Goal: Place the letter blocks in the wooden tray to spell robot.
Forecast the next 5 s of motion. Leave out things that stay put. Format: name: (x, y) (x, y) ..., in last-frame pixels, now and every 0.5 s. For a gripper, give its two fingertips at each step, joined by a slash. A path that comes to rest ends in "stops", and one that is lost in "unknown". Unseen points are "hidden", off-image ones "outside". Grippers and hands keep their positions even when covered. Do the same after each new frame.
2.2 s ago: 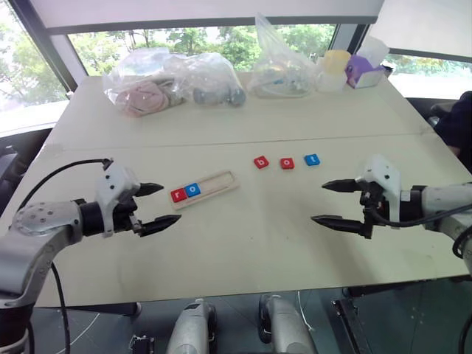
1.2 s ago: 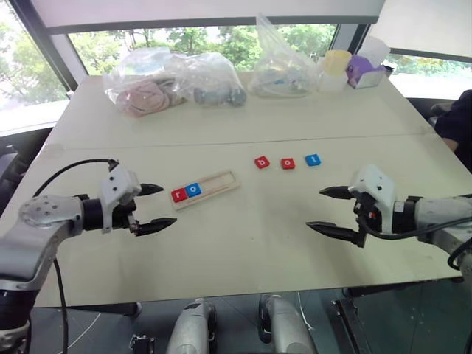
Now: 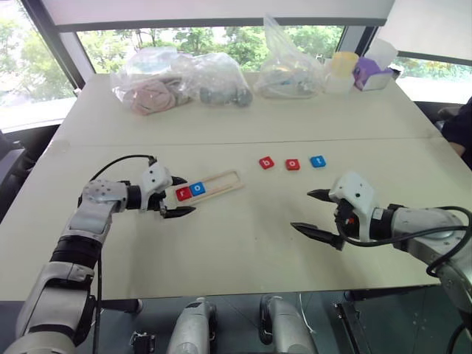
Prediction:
wooden tray: (209, 188) (212, 190) (218, 197) (238, 212) (254, 224) (250, 225) (247, 226) stops
red letter r block: (184, 193) (187, 195) (194, 201) (213, 212) (227, 221) (225, 223) (222, 225) (221, 226) stops
blue letter o block: (198, 189) (201, 191) (208, 197) (227, 210) (242, 221) (240, 222) (238, 223) (236, 223) stops
red letter b block: (267, 164) (267, 164) (267, 164) (267, 164) (267, 164) (265, 163) (262, 162) (261, 162) (260, 163) (271, 169) (316, 196)
blue letter t block: (318, 162) (318, 162) (318, 162) (318, 162) (318, 162) hidden hidden (312, 160) (310, 159) stops
left gripper: (188, 181)/(196, 208) (190, 185)/(198, 209) (196, 190)/(203, 214) (216, 201)/(220, 227) (232, 209)/(234, 237) (220, 209)/(224, 239) (208, 209)/(215, 241) (196, 204)/(207, 238) (193, 202)/(205, 236) (192, 200)/(204, 234) (198, 196)/(208, 231)
right gripper: (306, 194)/(290, 223) (306, 195)/(290, 225) (307, 197)/(291, 227) (308, 198)/(292, 228) (309, 198)/(293, 229) (299, 180)/(280, 205) (289, 162)/(267, 181) (274, 152)/(256, 169) (267, 154)/(255, 168) (272, 161)/(265, 173) (316, 188)/(309, 201)

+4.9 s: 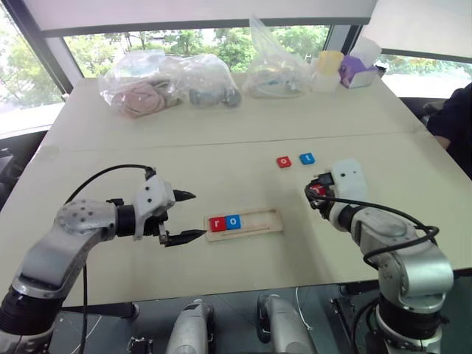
red letter b block: (316, 192) (315, 215) (313, 218) (313, 219) (313, 219) (302, 215) (268, 218) (254, 221) (251, 220) stops
left gripper: (197, 196)/(207, 231) (203, 195)/(211, 231) (205, 194)/(212, 230) (207, 194)/(214, 231) (208, 199)/(215, 235) stops
right gripper: (316, 184)/(309, 196) (314, 206)/(308, 220) (315, 207)/(310, 232) (316, 207)/(314, 241) (312, 206)/(311, 234) (301, 206)/(302, 223) (268, 208)/(271, 226) (254, 212)/(257, 229) (250, 211)/(253, 228) stops

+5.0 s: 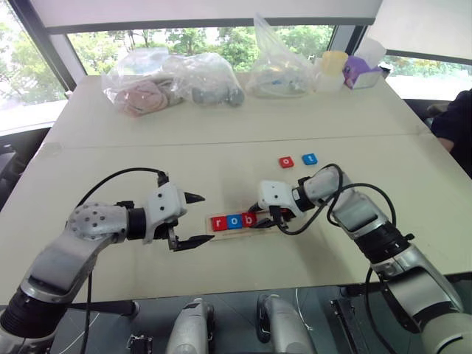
red letter o block: (286, 162) (286, 162) (286, 162) (286, 162) (296, 165) (307, 174) (311, 203) (313, 221) stops
left gripper: (206, 199)/(215, 236) (206, 198)/(215, 235) (207, 198)/(217, 235) (209, 200)/(218, 237) (210, 199)/(219, 236) (211, 199)/(220, 236) (212, 198)/(221, 235) (213, 196)/(221, 233) (215, 194)/(223, 231) stops
right gripper: (248, 211)/(249, 227) (246, 201)/(251, 231) (289, 140)/(270, 157) (287, 147)/(273, 164) (296, 154)/(286, 167) (306, 164)/(297, 176) (310, 188)/(297, 204) (313, 200)/(297, 222) (310, 207)/(310, 241) (308, 206)/(311, 237) (309, 207)/(311, 229)

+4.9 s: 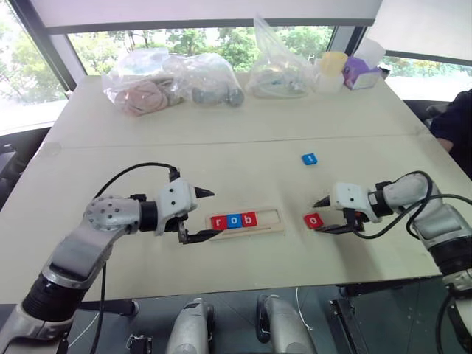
red letter o block: (313, 221) (294, 216) (266, 216) stops
right gripper: (313, 206)/(314, 230) (296, 209)/(296, 224) (269, 208)/(269, 224) (266, 207)/(267, 223) (266, 208)/(266, 224) (266, 207)/(266, 224) (265, 207)/(266, 223) (265, 207)/(266, 223) (264, 201)/(267, 232) (270, 176)/(269, 208) (271, 172)/(268, 204)

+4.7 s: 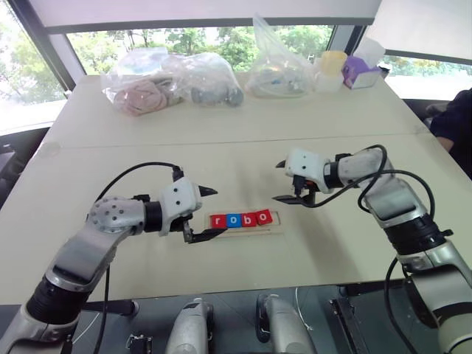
blue letter t block: hidden hidden (309, 159) (309, 159) (308, 159) (308, 158) (310, 181) (312, 203) (313, 218) stops
right gripper: (275, 167)/(271, 198) (269, 176)/(266, 208) (271, 180)/(268, 212) (292, 164)/(285, 190) (308, 145)/(296, 160) (306, 151)/(296, 159) (310, 172)/(298, 180) (313, 193)/(300, 202) (315, 200)/(297, 217) (314, 202)/(303, 225) (313, 205)/(310, 234)

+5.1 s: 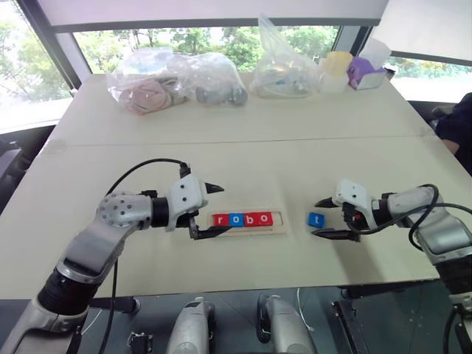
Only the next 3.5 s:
blue letter t block: (316, 220) (297, 220) (281, 219) (279, 218) stops
right gripper: (314, 206)/(310, 232) (293, 209)/(294, 230) (276, 212)/(279, 229) (274, 211)/(277, 227) (272, 210)/(276, 226) (270, 209)/(274, 225) (272, 206)/(275, 224) (293, 193)/(292, 217)

